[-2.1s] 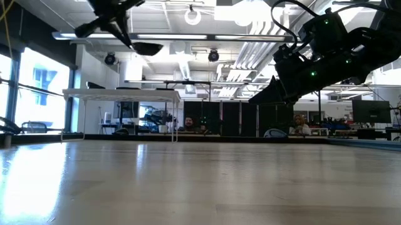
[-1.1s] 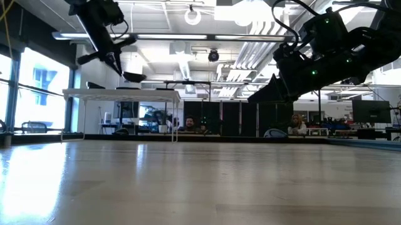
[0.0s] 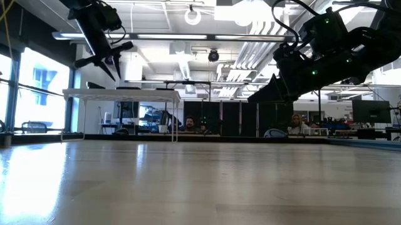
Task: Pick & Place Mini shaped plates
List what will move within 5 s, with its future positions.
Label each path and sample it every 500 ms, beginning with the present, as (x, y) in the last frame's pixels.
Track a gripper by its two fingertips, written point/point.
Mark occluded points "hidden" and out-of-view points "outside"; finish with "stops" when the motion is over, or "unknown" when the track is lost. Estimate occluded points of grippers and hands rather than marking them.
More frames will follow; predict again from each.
robot's left gripper: (116, 80)/(121, 78) (104, 68)/(105, 68) (93, 79)/(93, 79) (89, 81)/(89, 82) (98, 74)/(98, 74) (158, 59)/(158, 59) (171, 50)/(171, 50) (160, 50)/(160, 50) (134, 50)/(134, 50) (110, 52)/(110, 52) (109, 68)/(109, 68)
robot's right gripper: (249, 101)/(249, 101) (249, 101)/(249, 101) (249, 101)/(249, 101) (249, 101)/(249, 101) (249, 101)/(249, 101) (249, 99)/(249, 99) (265, 73)/(265, 73) (295, 67)/(295, 67) (305, 64)/(305, 64) stops

